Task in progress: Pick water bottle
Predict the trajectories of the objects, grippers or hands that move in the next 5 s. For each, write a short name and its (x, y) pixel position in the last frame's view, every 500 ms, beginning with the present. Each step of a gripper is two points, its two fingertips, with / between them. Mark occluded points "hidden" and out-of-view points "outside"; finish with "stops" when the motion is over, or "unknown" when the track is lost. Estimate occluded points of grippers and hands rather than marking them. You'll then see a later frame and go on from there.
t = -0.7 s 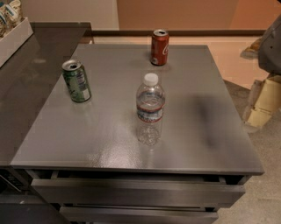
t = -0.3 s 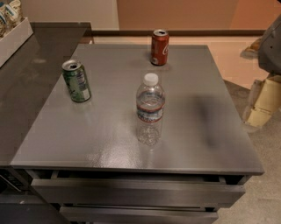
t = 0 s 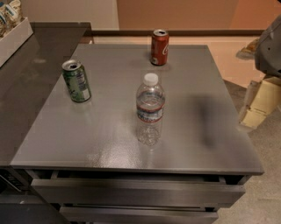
clear plastic water bottle: (150, 110) (150, 110) (150, 110) (150, 110) (150, 110) (150, 110) (149, 109) (149, 107) (150, 97) (153, 81) (160, 59)
robot gripper: (242, 129)/(237, 55) (223, 129)/(220, 58) (204, 131)/(200, 62) (185, 134)/(180, 68) (166, 136)/(160, 73) (156, 128)/(154, 76) (146, 121)/(148, 80) (139, 114)/(144, 81) (139, 103)/(146, 69) (143, 86)/(152, 50) (150, 63)/(162, 24)

